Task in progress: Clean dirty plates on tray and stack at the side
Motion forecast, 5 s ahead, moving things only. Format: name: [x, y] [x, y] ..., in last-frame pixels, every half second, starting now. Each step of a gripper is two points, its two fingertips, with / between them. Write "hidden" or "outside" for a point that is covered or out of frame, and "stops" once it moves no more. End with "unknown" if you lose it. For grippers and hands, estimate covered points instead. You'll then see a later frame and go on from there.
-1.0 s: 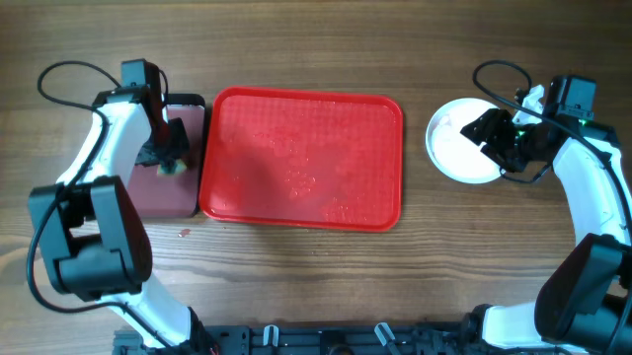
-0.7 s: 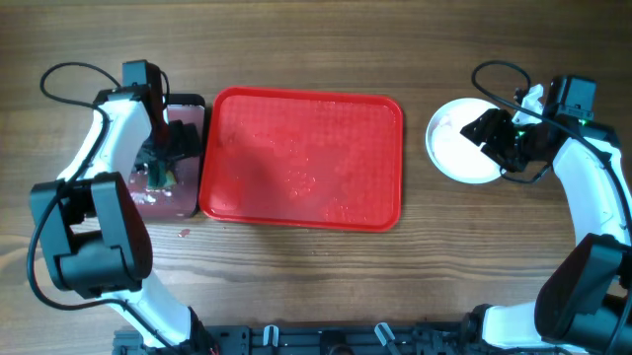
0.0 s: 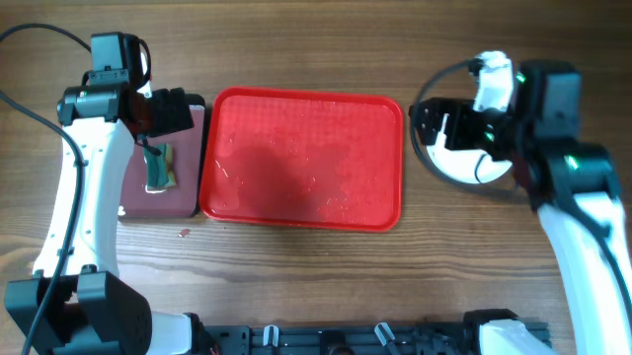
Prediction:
robot's left gripper: [130, 125]/[182, 114] [130, 125]/[182, 114] [130, 125]/[182, 114] [130, 125]/[182, 114] [130, 125]/[182, 114] [122, 122]/[179, 112] [105, 162]/[168, 149] [134, 186]/[189, 177] [146, 191]/[199, 184] stops
robot's right gripper: [412, 111]/[458, 110] [434, 112]/[484, 107] [464, 154]/[521, 124] [409, 198]/[458, 175] stops

